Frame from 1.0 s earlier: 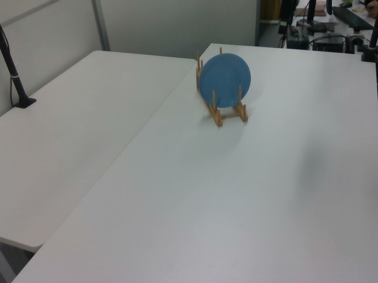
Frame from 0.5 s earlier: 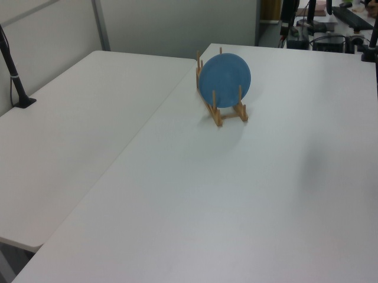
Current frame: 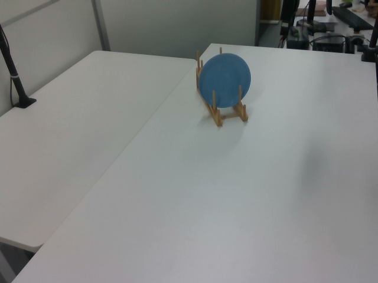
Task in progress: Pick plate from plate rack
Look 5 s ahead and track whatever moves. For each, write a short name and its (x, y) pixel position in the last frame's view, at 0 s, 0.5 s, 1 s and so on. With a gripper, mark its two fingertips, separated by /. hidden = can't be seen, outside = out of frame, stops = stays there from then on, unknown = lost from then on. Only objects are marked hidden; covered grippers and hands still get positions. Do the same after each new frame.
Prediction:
blue plate: (224, 80) (224, 80) (224, 80) (224, 80) (224, 80) (224, 80) (224, 80) (215, 72) (216, 58) (236, 64) (259, 95)
gripper: (289, 25)/(283, 35) (287, 26)/(285, 35) (285, 20)/(284, 30) (254, 24)/(247, 34) (241, 43)/(231, 55) (240, 49)/(231, 60) (236, 54)/(231, 61) (234, 57)/(233, 58) (235, 41)/(234, 42) (258, 48)/(257, 49) (277, 78)/(276, 78)

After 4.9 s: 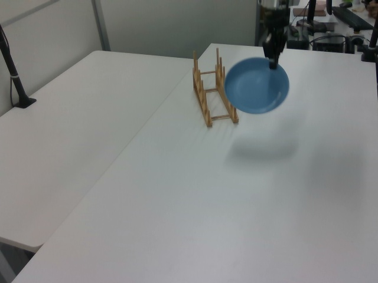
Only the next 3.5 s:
blue plate: (256, 85) (267, 118) (269, 135) (272, 140) (273, 144) stops
gripper: (273, 68)/(272, 69) (281, 98)/(281, 99) (282, 114)/(281, 115) (285, 119)/(281, 123) (281, 92)/(271, 99) (287, 37)/(275, 41) (306, 16)/(293, 21) (293, 14)/(283, 21)

